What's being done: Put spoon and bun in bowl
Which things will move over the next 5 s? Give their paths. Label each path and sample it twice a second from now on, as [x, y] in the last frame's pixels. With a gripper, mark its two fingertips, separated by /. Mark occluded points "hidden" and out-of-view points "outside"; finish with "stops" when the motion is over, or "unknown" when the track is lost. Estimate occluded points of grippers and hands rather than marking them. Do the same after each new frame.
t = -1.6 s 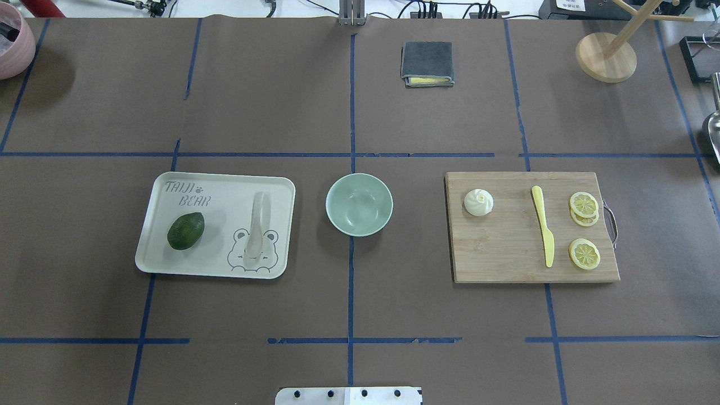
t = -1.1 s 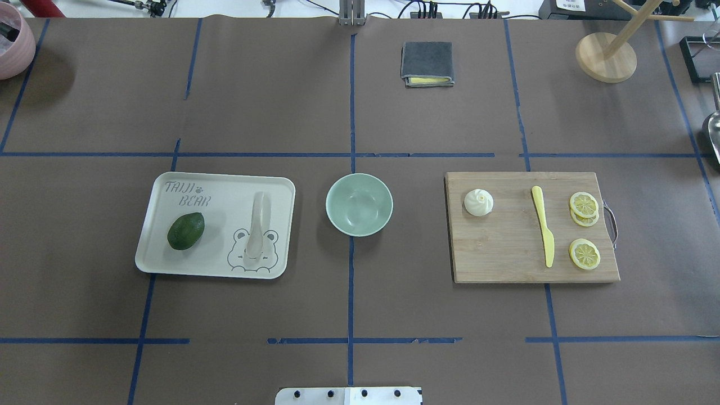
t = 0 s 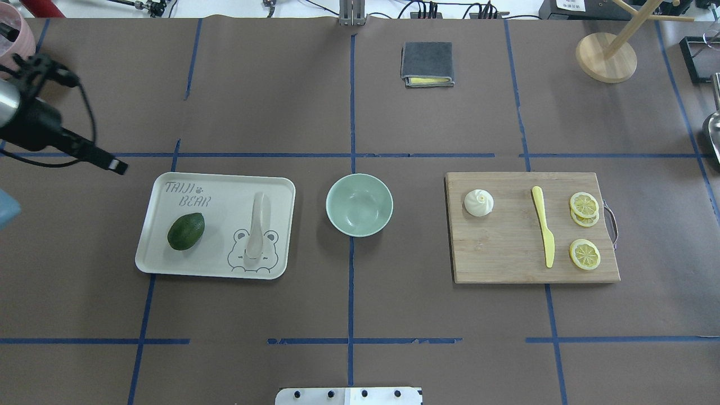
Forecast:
white soup spoon: [257, 230] [257, 230] [257, 230] [263, 228] [289, 220] [314, 213] [352, 201] [364, 194] stops
robot's left gripper: [95, 156]/[123, 171] [214, 192]/[252, 197] [235, 210]/[273, 214] [243, 212]/[271, 215] [258, 213]/[264, 214] [307, 197]/[313, 197] [352, 186]/[359, 185] [349, 190]/[377, 189] [321, 189]/[363, 187] [311, 191]/[353, 189] [311, 191]/[353, 189]
robot's right gripper: outside outside outside outside outside [669, 168]/[705, 167] [601, 185]/[635, 186] [530, 193]/[568, 198] [476, 190]/[515, 192] [459, 196]/[495, 197] [472, 199]/[480, 199]

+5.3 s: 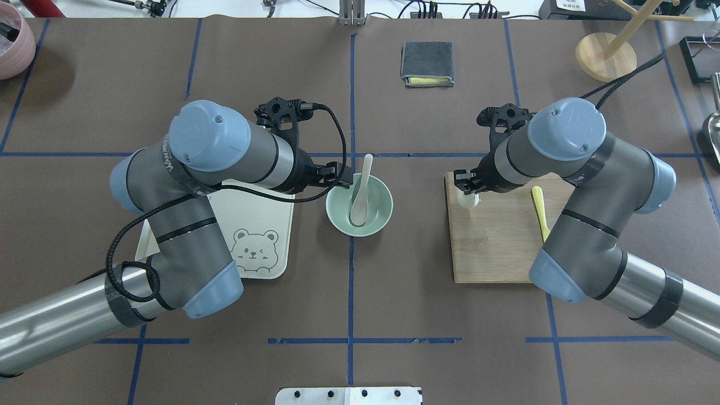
white steamed bun: [468, 196] [405, 186] [364, 198] [356, 210] [349, 220] stops
robot's left gripper: [303, 185]/[345, 183] [245, 171]/[286, 172] [233, 170]/[274, 172] [232, 171]/[274, 173] [186, 166]/[228, 172] [50, 123]/[91, 144] outside outside outside outside outside
robot's right gripper: [464, 190]/[469, 190] [397, 179]/[401, 180] [366, 191]/[371, 192] [349, 183]/[387, 196] [411, 172]/[453, 186] [560, 150]/[605, 156] [705, 125]/outside outside outside outside outside

